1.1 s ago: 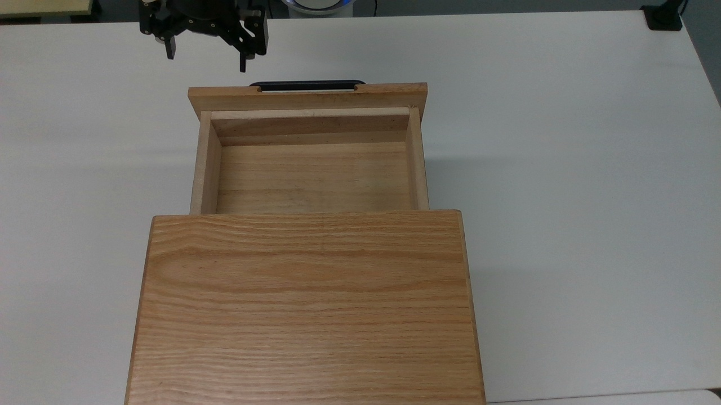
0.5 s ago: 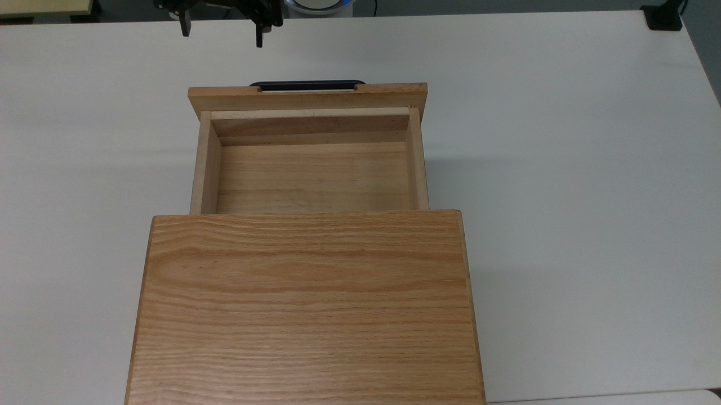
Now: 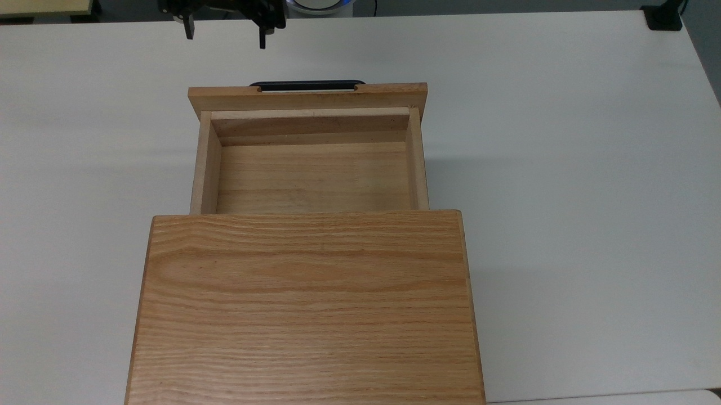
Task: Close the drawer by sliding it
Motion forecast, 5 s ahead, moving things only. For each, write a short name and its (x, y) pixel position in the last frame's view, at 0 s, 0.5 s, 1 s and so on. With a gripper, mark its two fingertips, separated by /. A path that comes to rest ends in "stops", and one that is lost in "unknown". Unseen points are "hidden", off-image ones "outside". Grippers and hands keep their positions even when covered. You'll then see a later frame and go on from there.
wooden drawer with black handle: (310, 172) (310, 172) (310, 172) (310, 172) (310, 182) (310, 217) (309, 275) (308, 305) (308, 311) stops
gripper: (197, 39)/(262, 47) (232, 36)/(295, 34) (270, 42)/(305, 39) (290, 43)/(291, 42) (314, 85)/(315, 85) (325, 139)/(326, 139) (311, 198)/(311, 198) (300, 234)/(301, 233) (293, 244)/(294, 244) (290, 143)/(297, 142) (265, 66)/(313, 66)

